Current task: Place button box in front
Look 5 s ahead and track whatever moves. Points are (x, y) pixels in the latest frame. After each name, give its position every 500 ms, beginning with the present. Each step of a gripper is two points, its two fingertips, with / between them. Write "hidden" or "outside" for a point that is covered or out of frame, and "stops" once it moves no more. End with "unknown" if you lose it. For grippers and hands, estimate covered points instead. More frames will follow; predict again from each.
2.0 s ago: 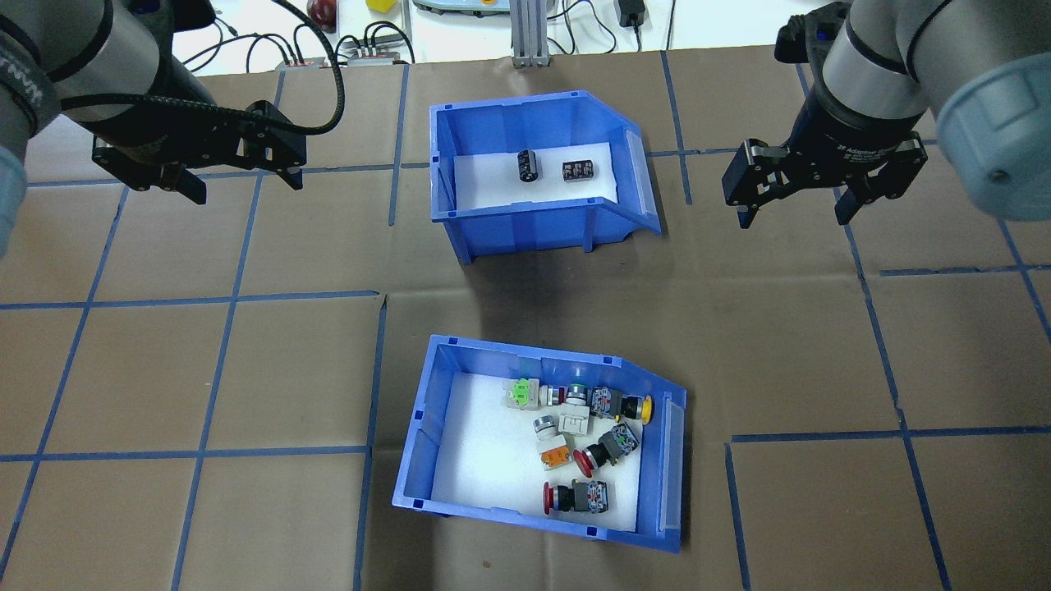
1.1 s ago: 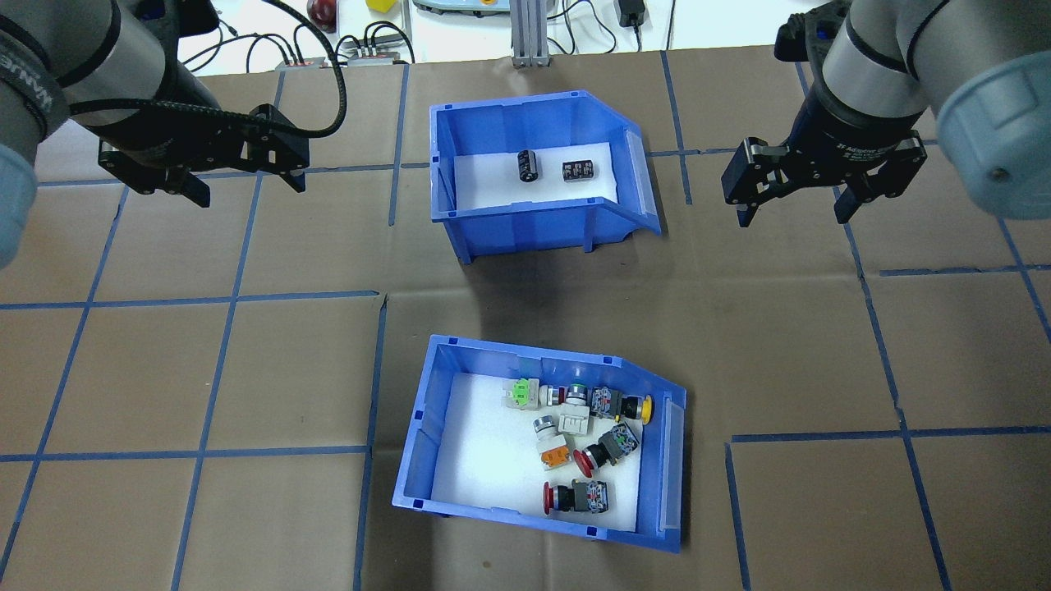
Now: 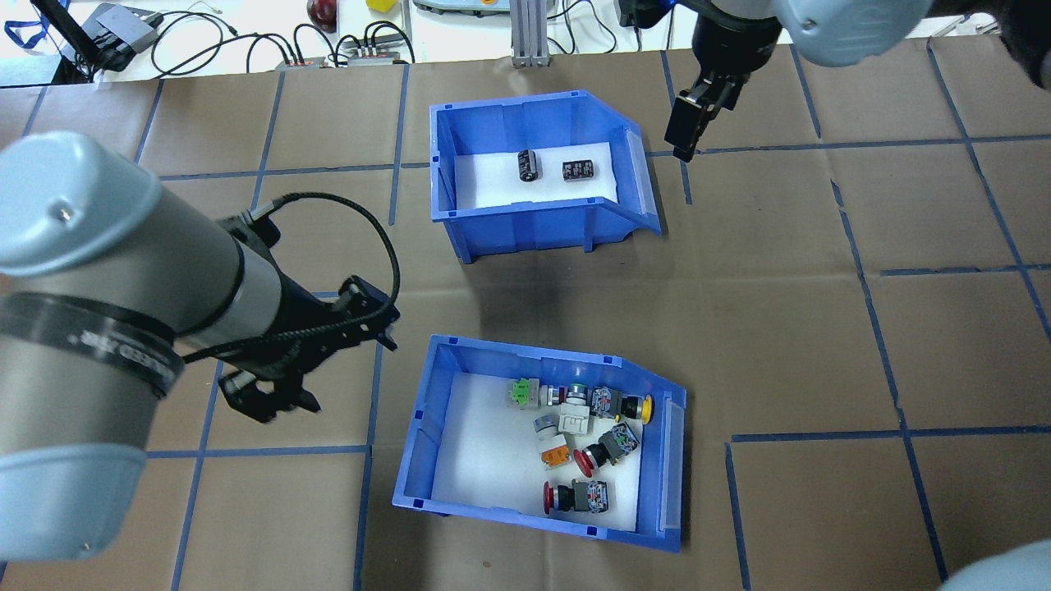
blue bin with push buttons: (542, 443) (542, 443) (542, 443) (542, 443) (542, 443) (542, 443) (528, 402) (485, 341) (452, 223) (487, 154) (529, 137)
blue bin with black capacitors: (542, 176) (542, 176) (542, 176) (542, 176) (542, 175) (539, 169) (605, 122) (680, 86) (792, 96) (833, 158) (845, 204)
robot's left gripper: (312, 396)/(383, 343) (442, 551)/(483, 468) (471, 589)/(497, 503) (477, 573)/(501, 494) (488, 552)/(500, 508) (497, 529)/(497, 529) (493, 494)/(493, 494) (426, 396)/(426, 396) (415, 286)/(415, 286) (460, 206)/(460, 206) (507, 187)/(507, 187)
robot's right gripper: (682, 158)/(724, 110) (573, 157)/(587, 102) (512, 198)/(516, 146) (514, 233)/(516, 185) (517, 229)/(518, 216) (518, 210)/(518, 206) (564, 168)/(564, 164) (672, 126)/(672, 122) (785, 137)/(784, 133) (845, 212)/(843, 208) (858, 262)/(857, 257)

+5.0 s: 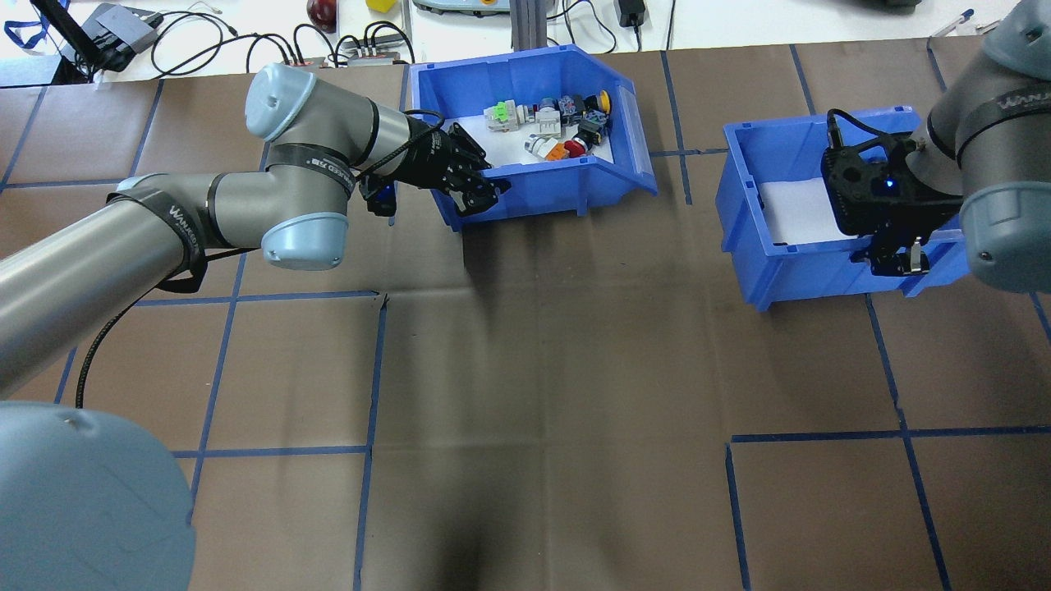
blue bin with push buttons: (532, 136) (557, 155) (568, 171) (559, 171) (557, 181) stops
blue bin with black capacitors: (846, 207) (845, 214) (841, 226) (839, 247) (834, 268) (800, 310) (727, 330) (651, 344) (608, 359) (591, 368) (591, 369)
robot's left gripper: (510, 189)/(510, 189) (533, 213)/(533, 213) (536, 224)/(536, 224) (526, 247)/(522, 197) (506, 238)/(501, 183) (448, 227)/(461, 164) (300, 225)/(370, 191) (225, 278)/(314, 269) (195, 280)/(285, 274) (198, 241)/(284, 239) (200, 239)/(285, 238)
robot's right gripper: (858, 263)/(857, 258) (859, 270)/(857, 265) (856, 291)/(855, 286) (855, 308)/(853, 303) (851, 334)/(849, 328) (810, 380)/(809, 374) (727, 406)/(726, 398) (633, 422)/(632, 414) (576, 450)/(575, 414) (565, 471)/(566, 396) (573, 444)/(578, 366)

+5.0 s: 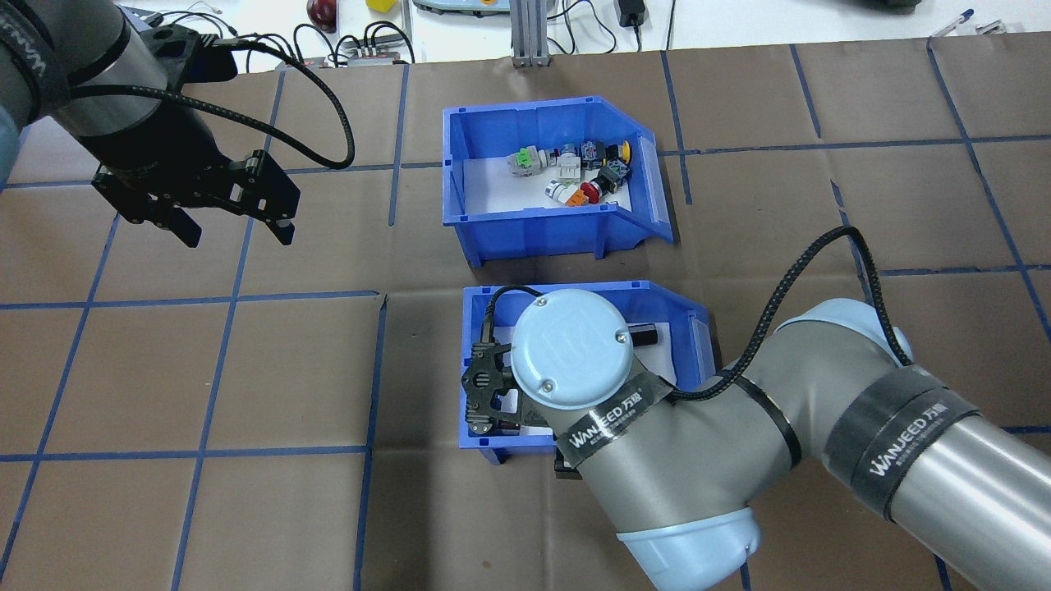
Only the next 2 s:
robot's left gripper: (200, 239)/(285, 238) (211, 242)/(296, 243) (222, 235)/(309, 240) (215, 232)/(302, 239) (215, 229)/(302, 237)
robot's right gripper: (577, 438)/(583, 360) (637, 343)/(666, 272) (703, 263)/(775, 228) (738, 197)/(829, 193) (745, 184)/(837, 185)

